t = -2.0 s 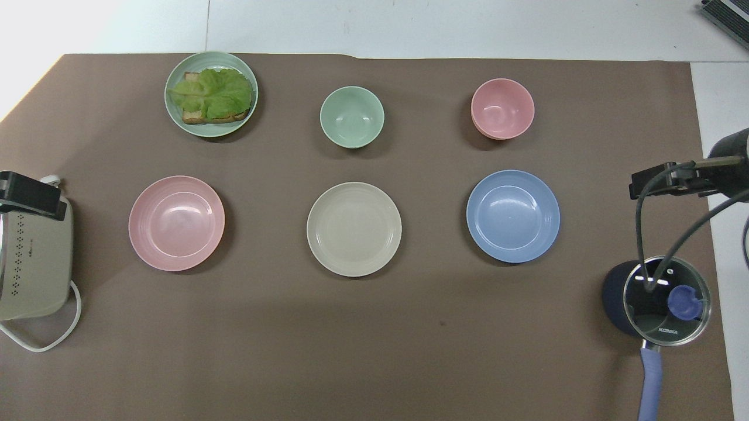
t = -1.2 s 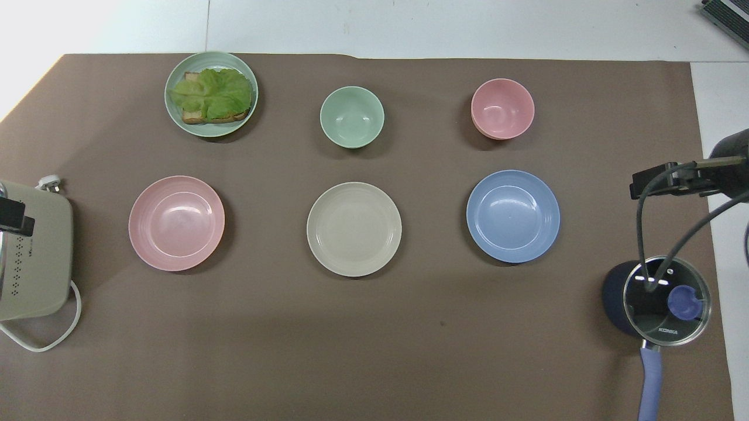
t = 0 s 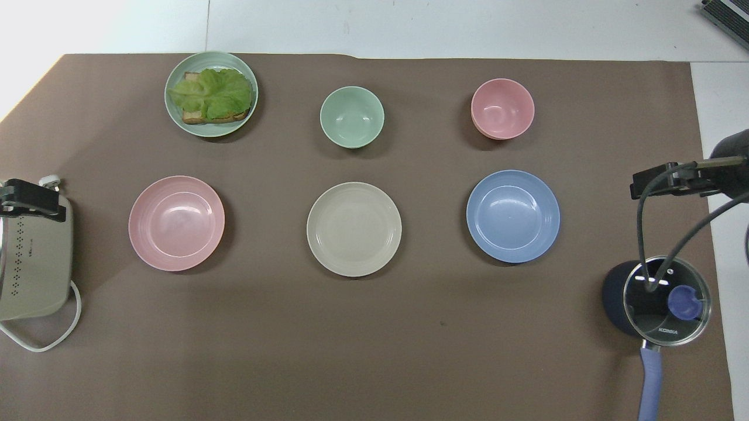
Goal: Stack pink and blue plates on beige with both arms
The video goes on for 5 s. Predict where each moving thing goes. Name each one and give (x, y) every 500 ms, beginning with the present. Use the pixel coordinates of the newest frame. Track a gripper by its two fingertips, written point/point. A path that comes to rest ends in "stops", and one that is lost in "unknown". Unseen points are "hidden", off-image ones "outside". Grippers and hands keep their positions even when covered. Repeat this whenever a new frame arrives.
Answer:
pink plate: (177, 223) (177, 223) (177, 223) (175, 225) (174, 224) (183, 223) (259, 223) (333, 227) (352, 229) stops
robot's left gripper: (60, 214)/outside (128, 222)/(80, 230) (150, 230)/(108, 240) (146, 236)/(125, 243) (132, 238)/(126, 240) (126, 234)/(124, 235) (206, 235)/(204, 236) (296, 239)/(294, 240) (316, 237)/(300, 244) (293, 213)/(252, 229) (193, 174)/(141, 177)
robot's right gripper: (701, 189)/(636, 191) (701, 189)/(636, 191) (701, 189)/(636, 191) (702, 189)/(637, 191) (703, 189)/(638, 191) (703, 189)/(638, 191) (703, 189)/(638, 191) (703, 189)/(638, 191) (704, 189)/(639, 191) (705, 189)/(640, 191) (686, 182)/(625, 183)

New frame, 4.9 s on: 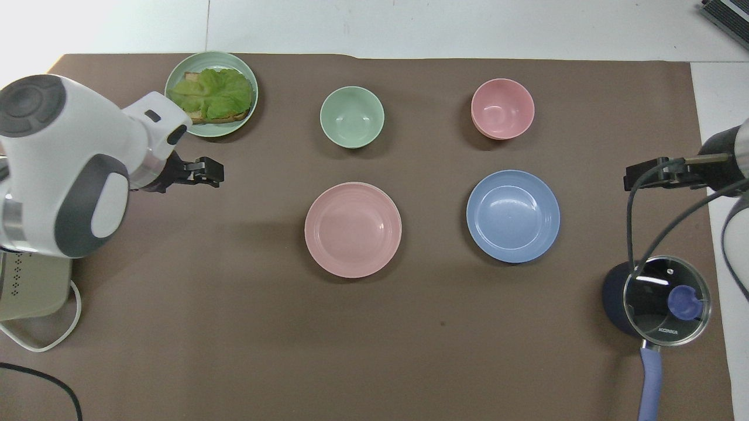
blue plate: (513, 216) (513, 216) (513, 216) (513, 216) (515, 216) (504, 209) (482, 200) (420, 202) (369, 214) (351, 225) (354, 229)
robot's left gripper: (215, 181)/(166, 187) (132, 167)/(70, 163) (101, 166)/(34, 164) stops
robot's right gripper: (692, 182)/(630, 183) (650, 179)/(598, 180) (597, 191)/(554, 192) (573, 211)/(546, 213) (559, 212)/(555, 212) (553, 203)/(551, 203) (533, 193)/(531, 193) (470, 201)/(468, 201) (419, 212)/(417, 212) (399, 227)/(397, 227) (403, 229)/(395, 228)

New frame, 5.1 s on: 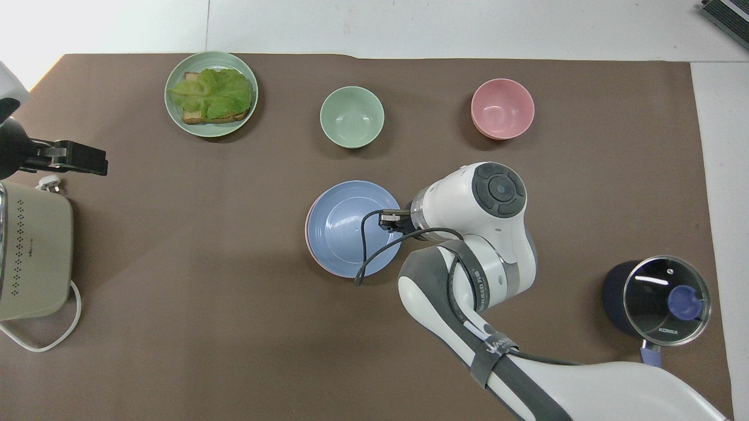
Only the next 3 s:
robot's right gripper: (406, 229)/(393, 228) (436, 219)/(395, 212) (539, 185)/(493, 173) (643, 181)/(584, 168) (676, 190)/(609, 181) (681, 194)/(613, 190) (687, 195)/(620, 191)

